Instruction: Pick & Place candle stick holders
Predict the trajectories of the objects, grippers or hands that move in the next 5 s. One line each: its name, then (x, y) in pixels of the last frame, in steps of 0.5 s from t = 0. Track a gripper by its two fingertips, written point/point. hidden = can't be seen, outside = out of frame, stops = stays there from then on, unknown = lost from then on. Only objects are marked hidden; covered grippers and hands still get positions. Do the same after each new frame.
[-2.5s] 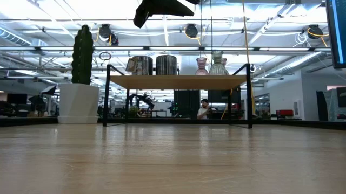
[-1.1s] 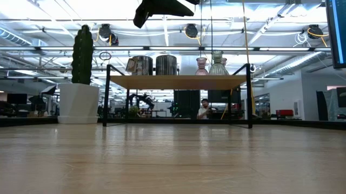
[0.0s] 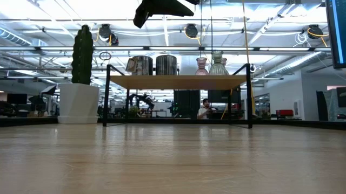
silver candle holder with orange label: hidden hidden hidden (343, 106) (331, 107) (310, 109) (292, 109) (287, 109) (290, 109) stops
robot's left gripper: (194, 13)/(200, 4) (194, 13)/(200, 4) (195, 13)/(200, 4) (197, 10)/outside (198, 7)/outside (190, 25)/(198, 12) (193, 74)/(212, 51) (205, 104)/(226, 82) (206, 110)/(227, 89) (207, 110)/(227, 90) (199, 116)/(222, 90)
robot's right gripper: outside outside outside outside outside outside/(324, 77) (323, 83)/(297, 106) (302, 95)/(282, 117) (295, 98)/(276, 119) (282, 89)/(264, 110) (289, 86)/(269, 109)

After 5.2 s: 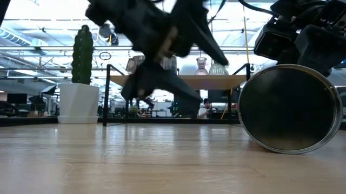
silver candle holder with orange label: (290, 109) (289, 109) (289, 109) (289, 109) (289, 109) (281, 109) (274, 109) (266, 109) (256, 108) (257, 102) (264, 92)
robot's left gripper: (201, 103)/(225, 72) (205, 73)/(230, 36) (216, 52)/(243, 1) (270, 51)/outside (265, 89)/(307, 43) (256, 98)/(290, 64) (254, 99)/(286, 68) (250, 100)/(280, 72) (245, 104)/(275, 77) (259, 96)/(294, 57) (242, 38)/outside
robot's right gripper: (293, 85)/(272, 109) (284, 82)/(264, 106) (286, 81)/(265, 105) (285, 80)/(265, 105) (285, 80)/(265, 105) (292, 80)/(273, 103) (291, 89)/(285, 97) (288, 91)/(288, 92) (278, 85)/(278, 85) (274, 81)/(274, 81) (284, 71)/(284, 71)

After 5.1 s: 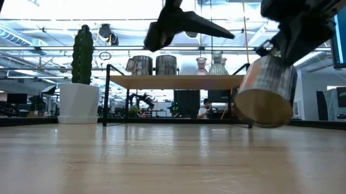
silver candle holder with orange label: (266, 91) (273, 87) (262, 95) (249, 74) (244, 62) (249, 64) (255, 63) (248, 56) (244, 52) (247, 54) (245, 55)
robot's left gripper: (237, 34)/outside (229, 48)/(252, 19) (229, 51)/(250, 23) (227, 54)/(253, 21) (227, 56)/(258, 13) (231, 51)/(262, 5) (218, 66)/(247, 38) (219, 66)/(248, 37) (232, 68)/(263, 34) (234, 63)/(262, 33) (232, 64)/(261, 34)
robot's right gripper: (284, 66)/(284, 66) (298, 65)/(298, 65) (283, 79)/(283, 79) (266, 51)/(266, 51) (266, 44)/(266, 44) (269, 46)/(269, 46) (281, 44)/(281, 44) (272, 36)/(272, 36) (264, 25)/(264, 25) (256, 21)/(256, 21) (254, 22)/(254, 22)

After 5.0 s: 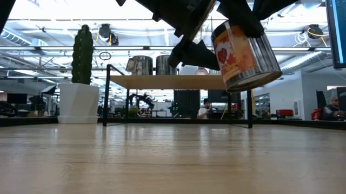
silver candle holder with orange label: (245, 55) (217, 45) (189, 36) (165, 31) (159, 47) (157, 57) (155, 59) stops
robot's left gripper: (232, 64)/(261, 34) (224, 71)/(254, 43) (194, 54)/(218, 31) (159, 36)/(177, 26) (151, 50)/(169, 44) (151, 61)/(170, 56) (148, 62)/(168, 57) (148, 61)/(169, 56) (148, 58)/(169, 53) (148, 53)/(169, 47) (162, 32)/(183, 18)
robot's right gripper: (254, 22)/(254, 22) (261, 24)/(246, 24) (294, 24)/(281, 27) (308, 41)/(298, 44) (309, 44)/(299, 48) (308, 43)/(298, 47) stops

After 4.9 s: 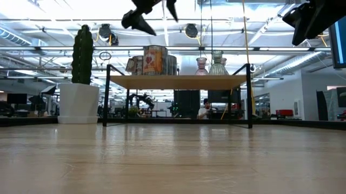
robot's left gripper: (157, 35)/(177, 23) (162, 45)/(185, 36) (153, 49)/(176, 47) (150, 51)/(173, 50) (156, 46)/(179, 38) (133, 10)/outside (108, 32)/(116, 5) (85, 48)/(85, 21) (91, 58)/(88, 29) (95, 59)/(92, 36) (83, 53)/(78, 32)
robot's right gripper: (307, 41)/(297, 46) (306, 40)/(296, 44) (306, 40)/(296, 44) (306, 40)/(296, 44) (312, 39)/(301, 44) (316, 36)/(305, 43) (302, 14)/(291, 24) outside outside outside outside

